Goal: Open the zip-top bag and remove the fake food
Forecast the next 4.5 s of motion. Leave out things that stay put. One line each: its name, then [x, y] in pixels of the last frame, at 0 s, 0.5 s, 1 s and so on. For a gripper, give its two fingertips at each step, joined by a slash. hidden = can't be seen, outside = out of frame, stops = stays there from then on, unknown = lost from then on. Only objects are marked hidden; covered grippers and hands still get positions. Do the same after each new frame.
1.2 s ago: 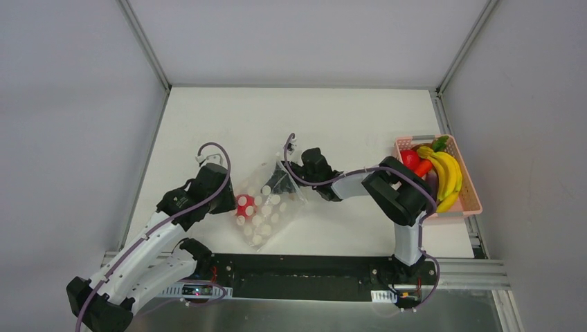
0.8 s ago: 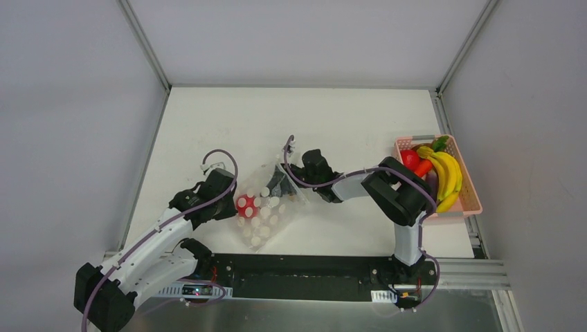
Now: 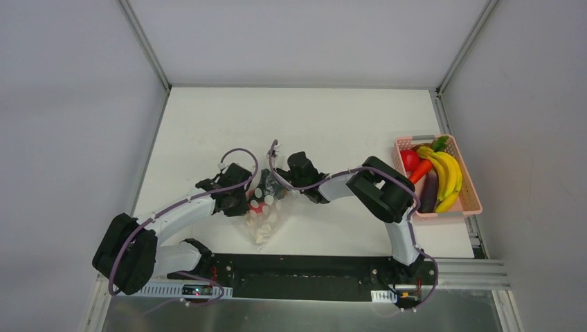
red fake apple: [258, 204] [267, 200] [298, 186] [337, 175] [390, 173] hidden [419, 183] stops
robot's left gripper: [243, 212]/[244, 212] [246, 208]/[247, 207] [251, 203]/[252, 202] [242, 202]/[248, 201] [202, 182]/[225, 178] [164, 191]/[196, 184] [157, 192]/[190, 183] [152, 193]/[185, 183] [143, 197]/[174, 184] [148, 195]/[178, 181]
robot's right gripper: [248, 201]/[258, 198] [260, 199]/[270, 195] [281, 182]/[296, 177] [327, 168]/[348, 167] [394, 163]/[417, 173] [430, 168]/[449, 184] [425, 166]/[445, 187] [452, 156]/[473, 182] [465, 172]/[489, 197] [452, 173]/[476, 195]

